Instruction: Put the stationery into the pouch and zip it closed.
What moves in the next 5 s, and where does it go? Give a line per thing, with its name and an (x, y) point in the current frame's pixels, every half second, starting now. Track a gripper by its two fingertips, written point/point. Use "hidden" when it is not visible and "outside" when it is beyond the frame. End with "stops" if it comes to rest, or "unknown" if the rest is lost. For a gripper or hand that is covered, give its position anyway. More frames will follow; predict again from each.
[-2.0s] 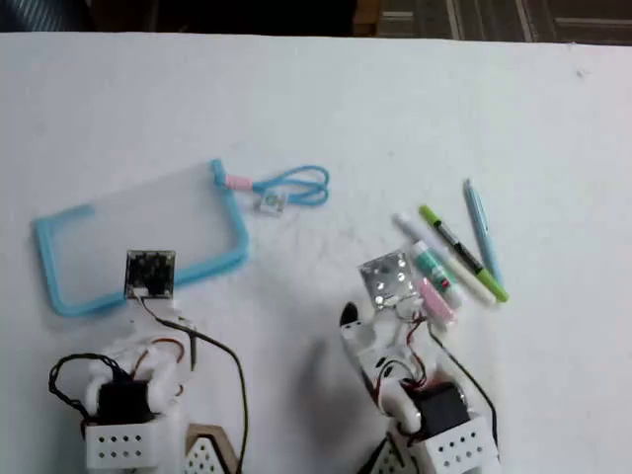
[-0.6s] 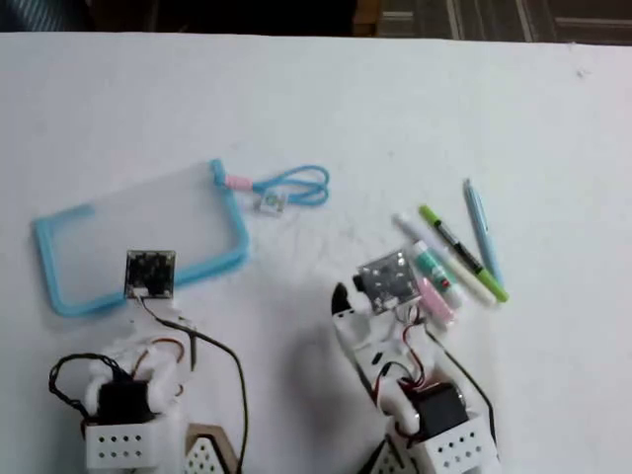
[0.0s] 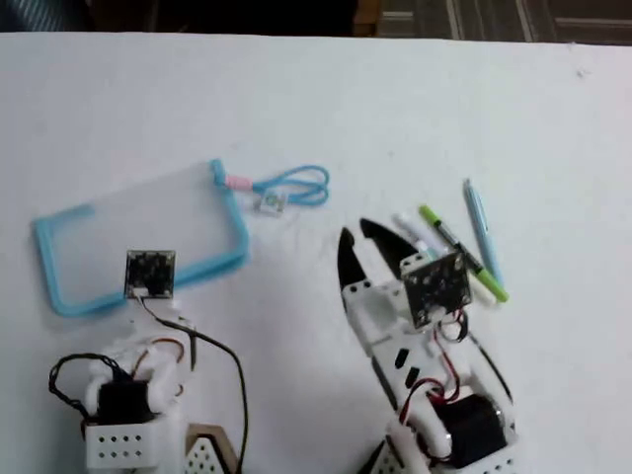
clear pouch with blue zipper: (142, 238) (142, 238) (142, 238) (142, 238) (142, 238) (144, 235) (149, 228) (158, 204) (236, 199) (219, 233) (196, 231)
right gripper: (345, 227)/(361, 219) (310, 132)/(329, 125) (270, 202)/(284, 190) (278, 199)/(293, 183) (277, 186)/(286, 177) (272, 158)/(280, 151) (266, 100)/(275, 93) (234, 39)/(243, 32) (180, 35)/(190, 27) (180, 83)/(190, 72) (191, 124)/(199, 117)

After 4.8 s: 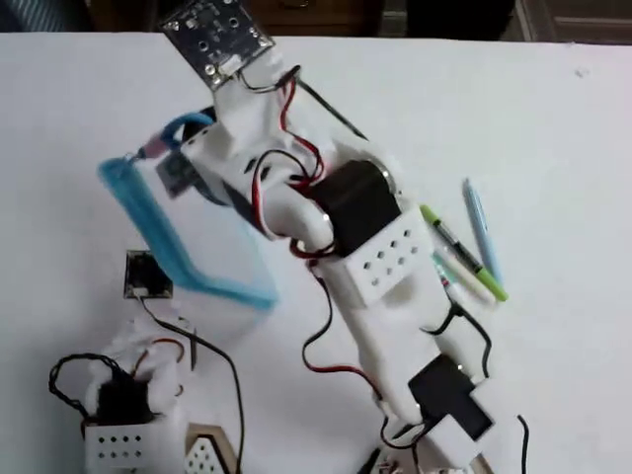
clear pouch with blue zipper: (197, 230) (194, 232) (184, 237) (185, 236) (209, 215) (226, 208) (243, 201) (253, 197) (253, 199) (249, 199) (240, 200)
left gripper: (161, 331)/(149, 331) (153, 326)/(139, 327) (6, 206)/(0, 232) (87, 203)/(24, 223) (193, 210)/(118, 224) (146, 169)/(74, 185) (99, 128)/(30, 146) (101, 73)/(44, 83) (167, 30)/(126, 25) (196, 41)/(159, 32) (192, 59)/(157, 50)
right gripper: (189, 120)/(197, 113) (194, 130)/(202, 122) (196, 144)/(205, 136) (215, 149)/(224, 141) (240, 135)/(249, 127) (251, 115)/(259, 107) (261, 94)/(270, 87) (274, 90)/(282, 83) (285, 106)/(294, 99) (287, 112)/(296, 105) (285, 116)/(293, 109)

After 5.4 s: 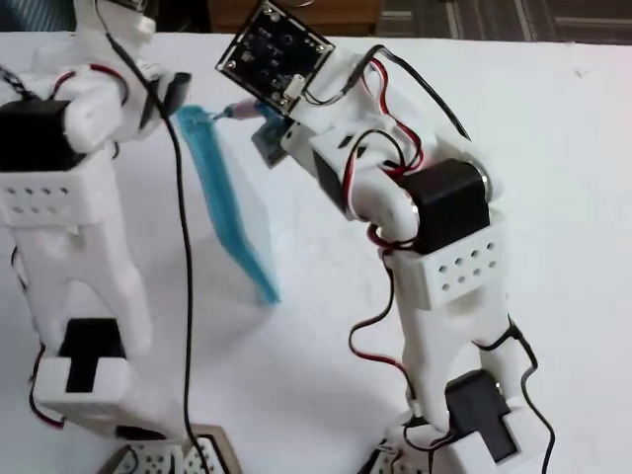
clear pouch with blue zipper: (232, 201) (233, 201) (233, 200) (232, 194) (235, 188) (250, 182) (243, 181) (204, 185) (181, 187) stops
left gripper: (189, 74)/(156, 65) (193, 91)/(160, 75) (200, 103)/(174, 85) (195, 103)/(180, 91) (192, 103)/(183, 97) (187, 115)/(180, 110) (171, 124)/(164, 119) (136, 127)/(128, 123) (114, 121)/(105, 117) (110, 99)/(101, 95) (107, 77)/(98, 74)
right gripper: (282, 118)/(291, 112) (282, 118)/(291, 112) (282, 118)/(291, 112) (316, 105)/(325, 98) (377, 88)/(385, 81) (452, 89)/(461, 82) (480, 99)/(489, 92) (434, 123)/(444, 116) (409, 158)/(425, 147) (414, 212)/(447, 188) (419, 265)/(469, 229)

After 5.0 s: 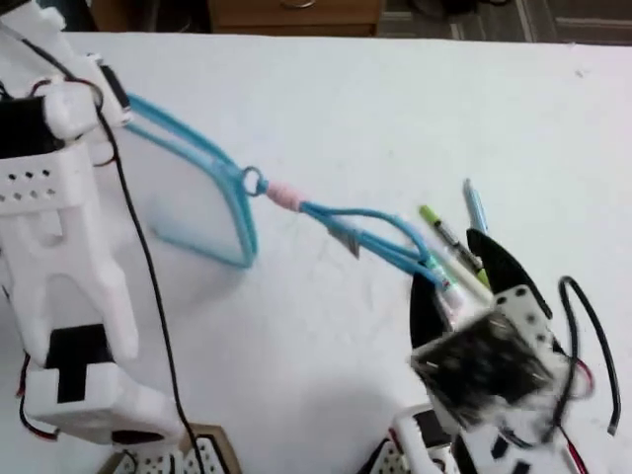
clear pouch with blue zipper: (183, 184) (196, 177) (198, 174) (196, 176) stops
pink eraser: (433, 302) (433, 302) (433, 302) (433, 302) (433, 302) hidden (368, 231) (259, 106) (197, 69) (210, 88) (205, 123)
left gripper: (107, 77)/(98, 74) (125, 69)/(116, 66) (127, 67)/(118, 64) (121, 69)/(113, 66) (121, 69)/(113, 66) (121, 69)/(112, 66) (120, 69)/(111, 66) (120, 69)/(111, 66) (122, 71)/(113, 68) stops
right gripper: (419, 265)/(469, 229) (355, 281)/(397, 252) (348, 288)/(380, 268) (409, 293)/(438, 277) (417, 310)/(443, 296) (409, 300)/(429, 290) (353, 231)/(375, 222) (240, 105)/(271, 98) (178, 66)/(208, 61) (193, 89)/(220, 84) (187, 119)/(222, 110)

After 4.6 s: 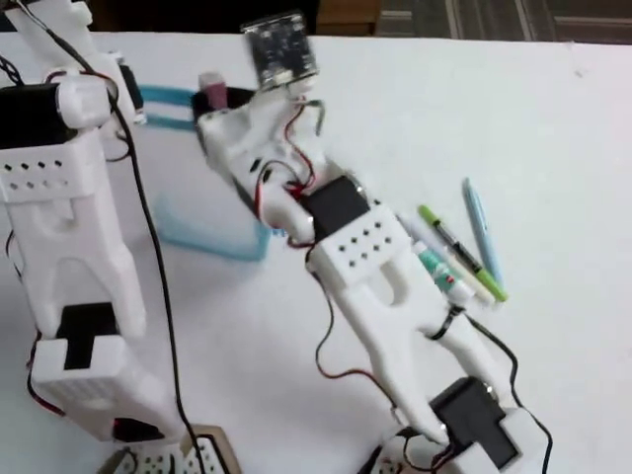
pink eraser: (214, 93) (202, 130) (190, 230) stops
green and black pen: (463, 254) (463, 254) (463, 254) (463, 254) (463, 254) hidden hidden (414, 180) (320, 86) (221, 40) (192, 55)
white and grey pen: (445, 260) (445, 260) hidden (445, 260) (445, 260) hidden hidden (419, 248) (419, 248) hidden hidden
green and white glue stick: (442, 273) (442, 273) hidden (442, 273) (442, 273) (420, 280) (404, 289) (397, 295) (397, 295) hidden (397, 295)
right gripper: (197, 95)/(224, 89) (185, 125)/(221, 116) (252, 72)/(276, 63) (386, 210)/(411, 200) (409, 244)/(434, 232) (417, 238)/(438, 228) (418, 208)/(432, 201) (396, 138)/(408, 134) (311, 41)/(325, 39) (210, 0)/(227, 0) (170, 0)/(190, 0)

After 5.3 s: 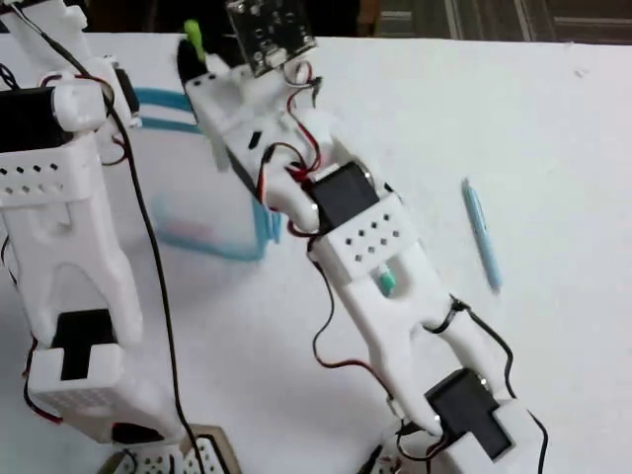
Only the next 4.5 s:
green and black pen: (207, 95) (196, 211) stops
white and grey pen: hidden (419, 248) hidden hidden (419, 248) hidden (416, 182) (321, 60) (198, 57) (183, 35)
right gripper: (184, 39)/(202, 36) (147, 80)/(188, 62) (348, 108)/(377, 96) (369, 182)/(397, 167) (386, 223)/(408, 211) (399, 208)/(411, 202) (393, 156)/(407, 151) (301, 28)/(321, 24) (191, 0)/(209, 0) (172, 0)/(190, 0)

